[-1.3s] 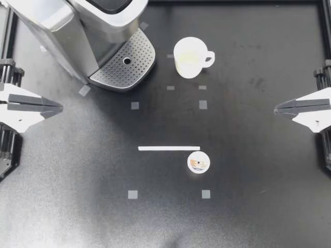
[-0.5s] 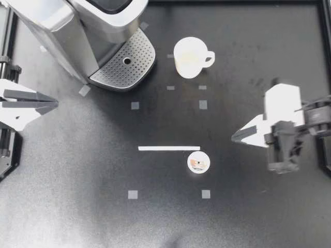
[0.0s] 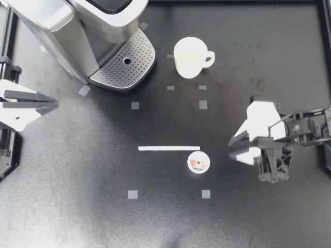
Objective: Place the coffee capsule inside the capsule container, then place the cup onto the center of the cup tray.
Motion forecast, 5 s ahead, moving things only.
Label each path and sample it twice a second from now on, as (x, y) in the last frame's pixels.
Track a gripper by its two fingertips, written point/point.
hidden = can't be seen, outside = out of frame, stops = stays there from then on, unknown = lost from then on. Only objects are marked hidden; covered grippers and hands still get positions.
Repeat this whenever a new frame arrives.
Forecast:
coffee capsule: (199, 162) (199, 162) (199, 162) (199, 162) (199, 163) (199, 162) (201, 157) (207, 154) (211, 153) stops
robot's left gripper: (54, 103)/(53, 107) (54, 103)/(53, 107) (54, 103)/(54, 108) (54, 104)/(54, 108) (54, 104)/(54, 108) (61, 106)/(60, 110) (111, 108)/(111, 112) (129, 88)/(129, 92) (128, 61)/(128, 64) (130, 54)/(130, 56) (129, 43)/(130, 45)
robot's right gripper: (233, 160)/(232, 139) (229, 176)/(226, 136) (212, 178)/(210, 139) (206, 182)/(204, 143) (199, 183)/(197, 145) (199, 177)/(197, 150) (199, 172)/(199, 143) (209, 167)/(209, 138) (212, 168)/(211, 139) stops

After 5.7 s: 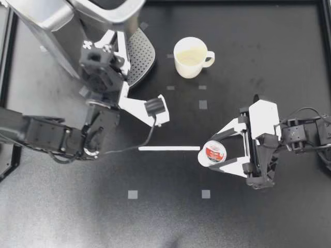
coffee capsule: (212, 153) (212, 153) (212, 151) (212, 150) (212, 149) (216, 124) (226, 65) (195, 26) (161, 12) (147, 10) (138, 10)
coffee machine lid: (108, 6) (101, 2) (96, 2) (93, 1) (91, 1) stops
robot's left gripper: (122, 24)/(122, 26) outside outside outside outside outside outside outside stops
robot's right gripper: (213, 168)/(212, 139) (212, 168)/(211, 139) (213, 166)/(212, 137) (214, 165)/(212, 136) (215, 163)/(213, 133) (215, 150)/(214, 119) (228, 83)/(235, 49) (200, 38)/(211, 1) (156, 28)/outside (139, 24)/outside (133, 22)/outside

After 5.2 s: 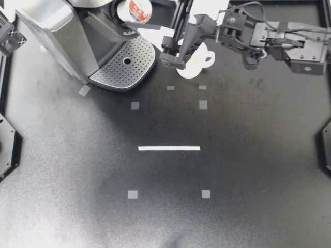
coffee capsule: (134, 10) (132, 10) (126, 10) (124, 9) (123, 8) (122, 7) hidden hidden hidden hidden hidden
coffee machine lid: (89, 1) (89, 1) (89, 1) (90, 2) (92, 2) (93, 3) (106, 5) (108, 7) stops
robot's left gripper: outside outside outside outside outside outside outside (112, 3)/(115, 6) outside outside (69, 8)/(72, 11)
robot's right gripper: (131, 24)/outside (128, 22)/outside (120, 30)/outside (133, 29)/outside (165, 51)/(178, 11) (190, 50)/(202, 10) (200, 50)/(213, 11) (203, 54)/(215, 16) (206, 60)/(216, 23) (228, 51)/(236, 15) (229, 50)/(231, 21)

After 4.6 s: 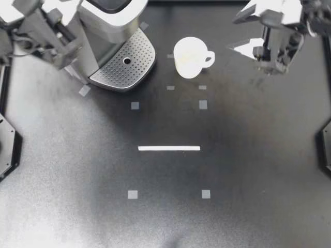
white cup: (192, 57) (192, 57) (192, 57) (192, 57) (192, 57) (192, 57) (178, 54) (163, 51) (151, 49) (143, 50) (135, 50)
robot's left gripper: outside (66, 6)/(69, 10) (53, 6)/(56, 10) (52, 4)/(55, 8) (54, 5)/(57, 9) (55, 7)/(58, 11) (55, 6)/(58, 10) (52, 5)/(55, 8) (50, 7)/(53, 10) (49, 8)/(52, 11) (49, 9)/(52, 13)
robot's right gripper: (231, 48)/(238, 14) (228, 48)/(229, 20) (219, 55)/(220, 30) (214, 65)/(215, 40) (211, 68)/(212, 43) (210, 68)/(210, 49) (210, 60)/(210, 56) (196, 54)/(196, 49) (165, 50)/(165, 45) (151, 52)/(151, 47) (148, 53)/(148, 48)

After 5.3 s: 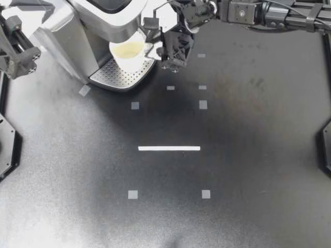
robot's left gripper: (48, 9)/(51, 13) (59, 7)/(62, 11) outside outside outside outside outside outside outside outside (131, 4)/(132, 8)
robot's right gripper: (148, 59)/(148, 40) (158, 59)/(159, 36) (184, 65)/(187, 44) (191, 69)/(194, 51) (193, 71)/(196, 53) (193, 71)/(196, 52) (193, 70)/(196, 52) (193, 71)/(196, 52) (194, 71)/(197, 53) (194, 71)/(197, 53) (197, 69)/(200, 49)

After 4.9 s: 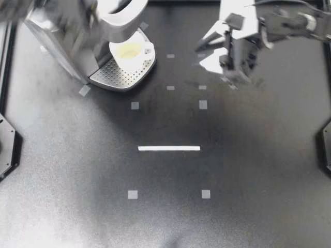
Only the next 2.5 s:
robot's left gripper: outside (120, 48)/(121, 52) (116, 77)/(116, 81) (119, 96)/(119, 100) (128, 101)/(127, 105) (127, 101)/(126, 105)
robot's right gripper: (196, 65)/(199, 46) (211, 84)/(215, 61) (228, 96)/(233, 71) (224, 106)/(228, 81) (226, 103)/(230, 79) (223, 103)/(228, 78)

